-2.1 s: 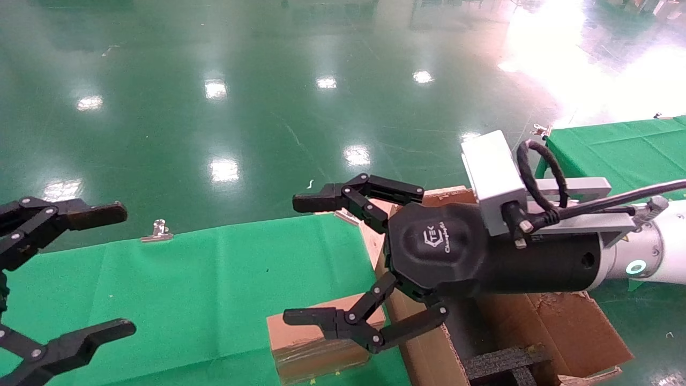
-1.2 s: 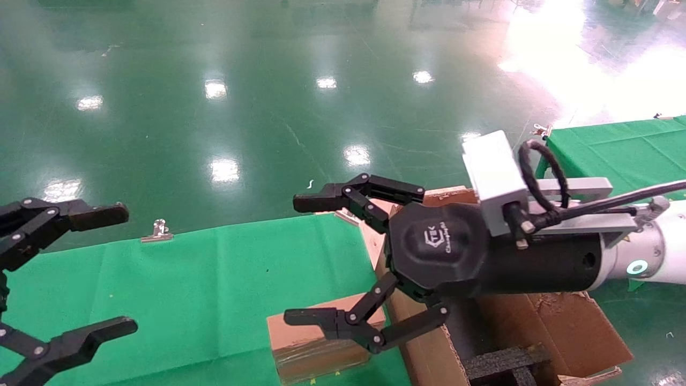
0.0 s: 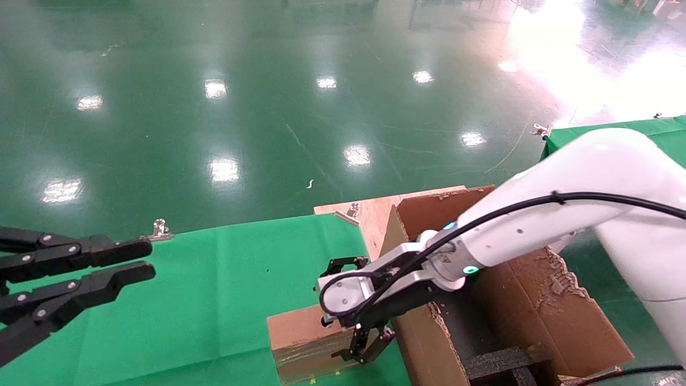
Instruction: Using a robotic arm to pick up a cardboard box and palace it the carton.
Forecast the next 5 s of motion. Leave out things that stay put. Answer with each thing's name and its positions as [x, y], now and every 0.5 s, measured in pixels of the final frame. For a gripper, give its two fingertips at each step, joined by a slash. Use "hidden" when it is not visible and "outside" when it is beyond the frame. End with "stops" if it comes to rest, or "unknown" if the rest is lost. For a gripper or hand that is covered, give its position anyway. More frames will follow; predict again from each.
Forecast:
small brown cardboard box: [326, 338] [326, 338] [326, 339] [325, 335] [328, 292] [340, 209] [382, 163] [466, 184] [510, 208] [528, 227] [544, 247]
robot's left gripper: [66, 296]/[64, 267] [67, 287]/[66, 275] [65, 299]/[63, 264] [53, 326]/[49, 247] [39, 346]/[36, 237] stops
robot's right gripper: [336, 353]/[321, 300] [339, 354]/[321, 304] [336, 352]/[321, 307] [330, 343]/[321, 317] [327, 308]/[323, 295] [347, 209]/[344, 197] [391, 168]/[389, 156] [484, 181]/[484, 171] [529, 213]/[530, 203] [529, 223]/[531, 215] [547, 236]/[553, 232]

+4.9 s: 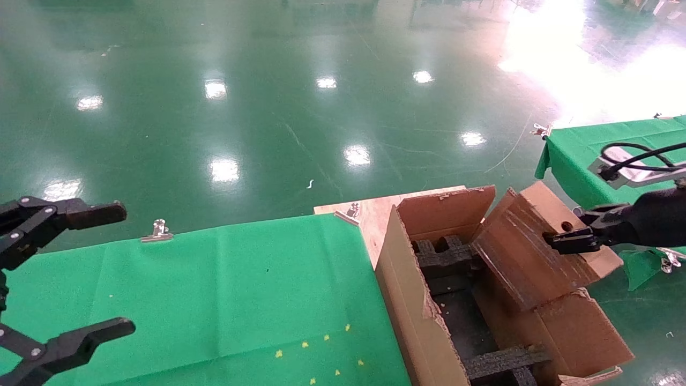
small brown cardboard box: [544, 246] [542, 253] [546, 271] [541, 279] [536, 287] [529, 292] [520, 294] [513, 296] [510, 299] [507, 298] [509, 307]
robot's right gripper: [545, 235]/[550, 231] [548, 238]/[553, 235] [552, 254]/[558, 252] [553, 266]/[560, 265] [546, 274]/[552, 273] [529, 276]/[535, 275] [516, 280]/[522, 278] [510, 288]/[515, 286] [506, 291]/[511, 289] [504, 289]/[512, 286] [499, 281]/[518, 273]

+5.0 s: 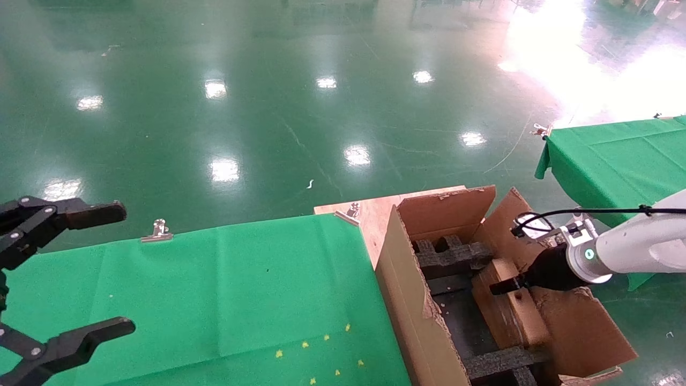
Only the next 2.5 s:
small brown cardboard box: [509, 307] [504, 309] [499, 310] stops
robot's right gripper: [499, 281]/[518, 273] [474, 233]/[500, 220] [422, 196]/[448, 178] [411, 199]/[435, 181] [369, 214]/[390, 189] [332, 232]/[349, 194]

